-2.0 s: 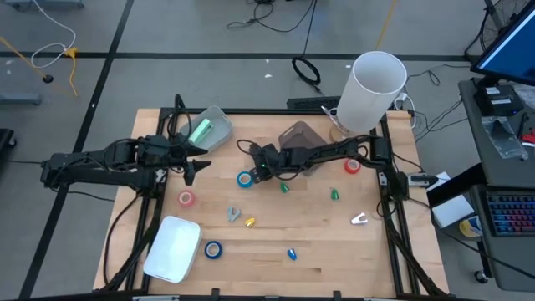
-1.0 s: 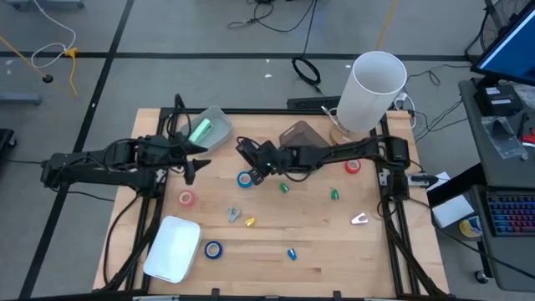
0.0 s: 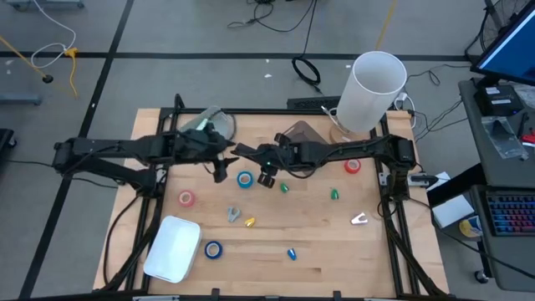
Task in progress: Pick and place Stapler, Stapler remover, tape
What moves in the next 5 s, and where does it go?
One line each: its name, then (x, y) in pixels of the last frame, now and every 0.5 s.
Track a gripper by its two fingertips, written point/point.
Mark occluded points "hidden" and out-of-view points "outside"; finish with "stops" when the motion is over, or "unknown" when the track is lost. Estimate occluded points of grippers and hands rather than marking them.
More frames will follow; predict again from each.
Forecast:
black stapler: (249, 154) (250, 162) (248, 168) (244, 172) (242, 173) (226, 148) (216, 135) (209, 127) (211, 133) stops
robot's left gripper: (236, 144)/(240, 157) (246, 151)/(248, 164) (250, 158)/(251, 171) (249, 171)/(249, 178) (245, 170)/(245, 177) (223, 150)/(226, 156) (205, 128)/(210, 133) (205, 126)/(210, 130) (208, 130)/(212, 134) (208, 134)/(213, 138) (207, 133)/(214, 139)
robot's right gripper: (261, 162)/(264, 156) (262, 169)/(264, 162) (261, 174)/(263, 167) (259, 178)/(261, 172) (257, 182)/(260, 170) (261, 183)/(263, 170) (262, 183)/(265, 171) (262, 182)/(265, 170) stops

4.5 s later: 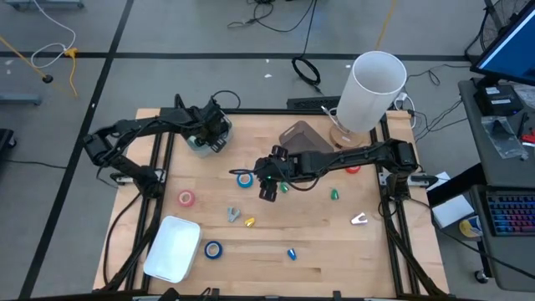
green staple remover: (334, 194) (334, 194) (334, 194) (334, 194) (334, 194) (334, 194) hidden hidden hidden hidden (291, 174)
robot's left gripper: (208, 134)/(213, 138) (207, 133)/(214, 139) (205, 133)/(212, 139) (202, 141)/(209, 147) (200, 143)/(206, 150) (200, 144)/(206, 152) (204, 141)/(210, 148) (204, 141)/(210, 148) (204, 140)/(210, 147) (207, 141)/(212, 148) (236, 156)/(237, 165)
robot's right gripper: (260, 179)/(263, 167) (259, 179)/(263, 167) (264, 180)/(267, 168) (284, 186)/(288, 176) (313, 193)/(318, 182) (339, 195)/(348, 188) (334, 197)/(345, 193) (329, 194)/(341, 193) (334, 194)/(341, 193) (331, 194)/(333, 194) (291, 178)/(291, 178)

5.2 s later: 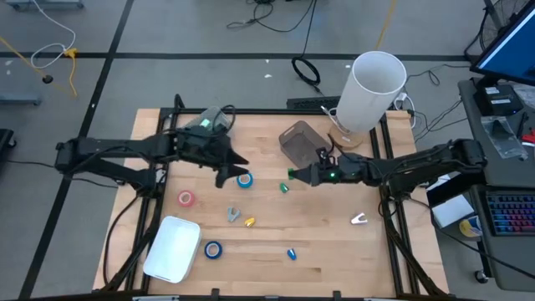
green staple remover: (291, 174) (276, 170) (271, 170) (266, 167) (263, 166) (262, 166) (262, 166) (260, 168) stops
robot's left gripper: (249, 163)/(250, 171) (268, 171)/(267, 177) (270, 170)/(270, 177) (271, 167)/(271, 173) (270, 167)/(271, 174) (270, 171)/(270, 175) (269, 172)/(269, 176) (269, 173)/(269, 176) (268, 174)/(268, 177) (267, 177)/(267, 181) (267, 179)/(267, 182)
robot's right gripper: (288, 173)/(289, 173) (273, 169)/(274, 168) (268, 170)/(268, 170) (268, 166)/(269, 165) (259, 166)/(260, 165) (259, 167)/(260, 167) (259, 168)/(260, 168) (259, 170)/(260, 169) stops

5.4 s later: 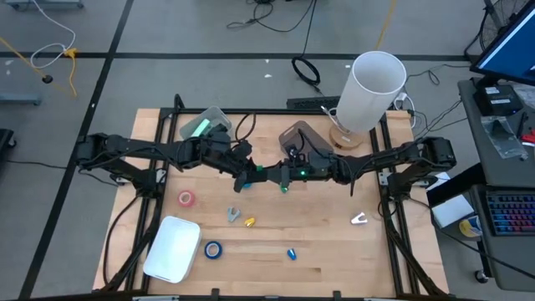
green staple remover: (259, 171) (259, 173) (257, 182) (244, 166) (216, 126) hidden hidden hidden hidden (217, 123) (217, 123)
robot's left gripper: (267, 179)/(267, 182) (264, 183)/(264, 186) (263, 191)/(263, 193) (247, 170)/(249, 172) (211, 135)/(213, 137) (212, 125)/(215, 126) (212, 122)/(217, 125) (214, 121)/(221, 125) (224, 131)/(228, 138) (213, 146)/(215, 153) (210, 147)/(211, 154)
robot's right gripper: (261, 172)/(263, 170) (261, 176)/(263, 174) (263, 179)/(265, 178) (268, 185)/(271, 183) (267, 191)/(269, 189) (265, 188)/(267, 186) (265, 188)/(267, 186) (265, 191)/(267, 188) (268, 193)/(270, 191) (266, 190)/(269, 188) (272, 184)/(275, 180)

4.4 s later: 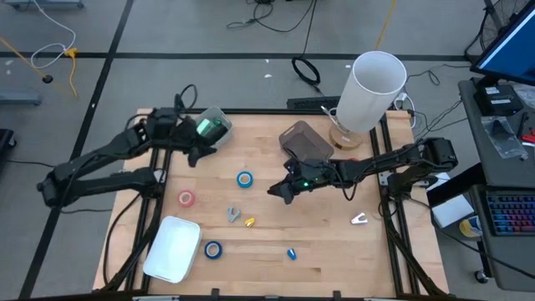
robot's right gripper: (267, 191)/(270, 188) (266, 185)/(269, 181) (277, 187)/(282, 184) (280, 190)/(285, 187) (282, 187)/(288, 184) (282, 190)/(287, 187) (281, 192)/(287, 190) (280, 192)/(285, 190) (283, 191)/(283, 191) (277, 193)/(280, 191) (275, 196)/(283, 192)

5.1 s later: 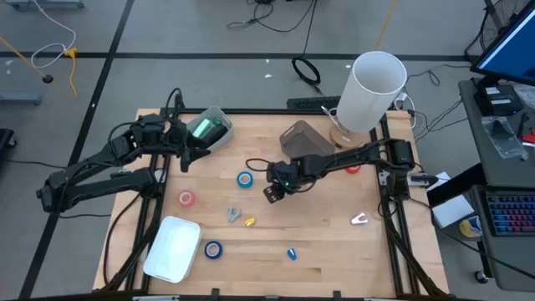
robot's left gripper: (209, 144)/(211, 151) (209, 144)/(211, 151) (209, 143)/(211, 151) (209, 143)/(211, 151) (209, 143)/(211, 150) (211, 144)/(212, 151) (228, 161)/(226, 169) (244, 175)/(241, 183) (248, 183)/(245, 190) (246, 185)/(246, 187) (247, 179)/(246, 181)
robot's right gripper: (275, 195)/(283, 191) (277, 191)/(284, 187) (275, 197)/(282, 192) (280, 199)/(285, 196) (282, 200)/(286, 197) (277, 200)/(279, 199) (246, 185)/(247, 183) (242, 184)/(243, 183) (243, 185)/(244, 184) (242, 185)/(243, 184) (245, 191)/(248, 188)

